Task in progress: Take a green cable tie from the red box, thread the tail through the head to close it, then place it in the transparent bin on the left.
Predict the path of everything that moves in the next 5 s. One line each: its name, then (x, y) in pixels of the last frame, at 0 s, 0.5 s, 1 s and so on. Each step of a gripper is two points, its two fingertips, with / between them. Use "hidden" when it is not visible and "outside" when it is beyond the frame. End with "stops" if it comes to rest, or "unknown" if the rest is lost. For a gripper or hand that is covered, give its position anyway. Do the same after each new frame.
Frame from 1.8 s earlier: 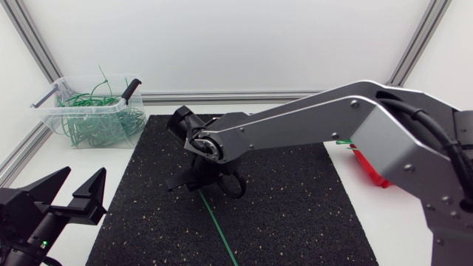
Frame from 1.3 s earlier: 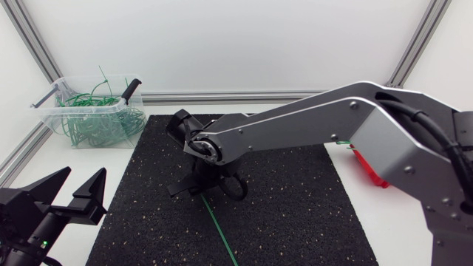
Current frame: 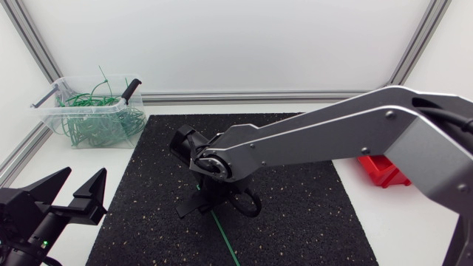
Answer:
green cable tie: (220, 227) (222, 228) (226, 229) (237, 227) (248, 225) (257, 223) (257, 225) (259, 225) (262, 222) (259, 217) (254, 213)
robot's left gripper: (72, 169)/(110, 170) (74, 170)/(111, 171) (70, 168)/(107, 169) (85, 169)/(111, 165) (80, 166)/(110, 164) (87, 173)/(118, 174) (112, 166)/(139, 169) (131, 164)/(157, 168) (133, 164)/(159, 168) (137, 164)/(163, 169) (152, 157)/(177, 164)
robot's right gripper: (205, 209)/(211, 206) (208, 209)/(210, 208) (209, 216)/(210, 216) (205, 204)/(206, 204) (220, 197)/(222, 195) (246, 199)/(252, 196) (251, 205)/(258, 203) (250, 210)/(256, 208) (250, 210)/(250, 210) (246, 200)/(246, 200) (237, 195)/(237, 195)

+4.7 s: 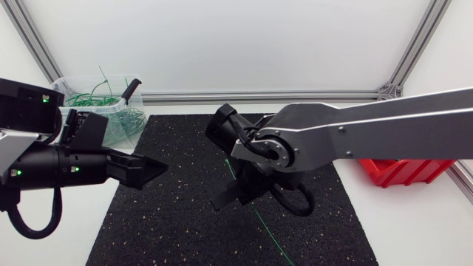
green cable tie: (258, 214) (252, 212) (241, 198) (238, 197) (231, 194) stops
robot's left gripper: (143, 163)/(169, 170) (163, 155)/(187, 165) (157, 146)/(181, 151) (165, 147)/(188, 150) (175, 151)/(196, 152) (184, 151)/(206, 155) (188, 141)/(208, 144) (189, 138)/(204, 139) (192, 137)/(202, 138) (198, 137)/(199, 137) (196, 138)/(200, 138)
robot's right gripper: (243, 197)/(243, 197) (231, 192)/(231, 192) (226, 175)/(226, 175) (226, 176)/(226, 176) (217, 176)/(217, 176) stops

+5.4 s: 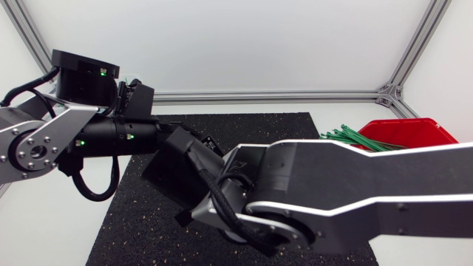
green cable tie: (230, 191) (224, 187) (220, 188) (217, 190) (210, 188) (203, 184) (206, 183) (213, 186) (216, 190) (219, 193) (220, 192)
robot's left gripper: (192, 138)/(202, 139) (192, 139)/(203, 139) (192, 140)/(196, 141) (195, 140)/(195, 140) (191, 137)/(192, 137) (182, 128)/(182, 128) (195, 125)/(195, 125) (213, 131)/(213, 131) (220, 132)/(221, 132) (216, 137)/(216, 137) (216, 135)/(216, 135)
robot's right gripper: (217, 175)/(217, 175) (212, 167)/(212, 167) (210, 168)/(210, 168) (202, 173)/(202, 173) (192, 173)/(198, 169) (196, 187)/(222, 166) (217, 184)/(237, 167) (223, 197)/(238, 167) (207, 192)/(217, 168) (202, 167)/(208, 152) (203, 155)/(203, 154)

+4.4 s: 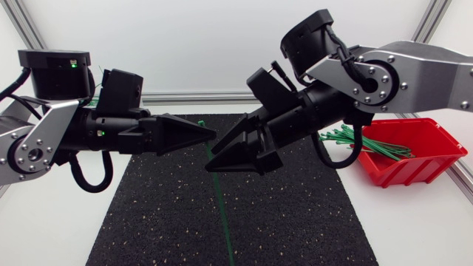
green cable tie: (219, 194) (220, 192) (221, 191) (220, 188) (220, 189) (221, 189) (220, 189) (220, 189) (216, 187) (206, 186) (199, 190)
robot's left gripper: (216, 137)/(216, 137) (216, 137)/(216, 137) (215, 138)/(216, 140) (213, 137)/(213, 141) (212, 131)/(213, 134) (213, 130)/(213, 132) (213, 129)/(214, 129) (213, 129)/(213, 129) (201, 118)/(201, 118) (197, 115)/(197, 115) (198, 127)/(198, 127)
robot's right gripper: (202, 172)/(210, 153) (202, 157)/(203, 154) (207, 161)/(207, 161) (205, 147)/(205, 147) (208, 144)/(208, 144) (207, 144)/(207, 144) (207, 144)/(207, 144) (207, 145)/(207, 145) (224, 144)/(231, 136) (237, 176)/(248, 148) (234, 178)/(244, 141)

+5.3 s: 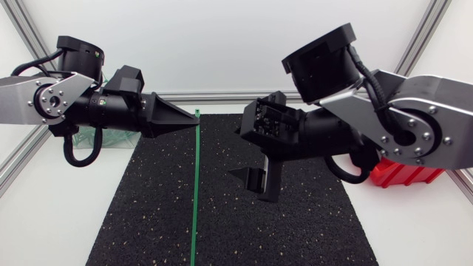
green cable tie: (196, 193) (186, 196) (178, 190) (172, 192) (167, 196) (166, 196) stops
robot's left gripper: (199, 125)/(199, 125) (195, 130)/(195, 130) (187, 123)/(187, 123) (187, 128)/(187, 128) (188, 134)/(188, 134) (190, 133)/(190, 133) (185, 128)/(185, 128) stops
robot's right gripper: (226, 176)/(234, 133) (212, 173)/(213, 126) (189, 192)/(184, 145) (192, 207)/(185, 165) (185, 205)/(171, 175) (170, 199)/(155, 170) (164, 206)/(150, 183) (160, 205)/(151, 188) (165, 203)/(160, 191) (163, 218)/(157, 207) (154, 236)/(146, 230)

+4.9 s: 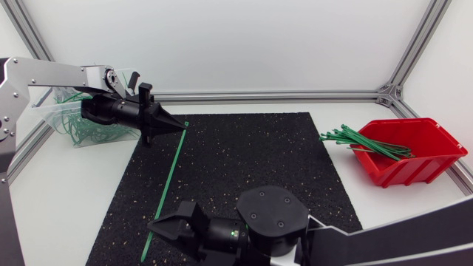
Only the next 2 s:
robot's right gripper: (156, 232)/(148, 224) (154, 239)/(149, 235) (150, 231)/(148, 229) (154, 227)/(153, 227) (151, 215)/(151, 215)

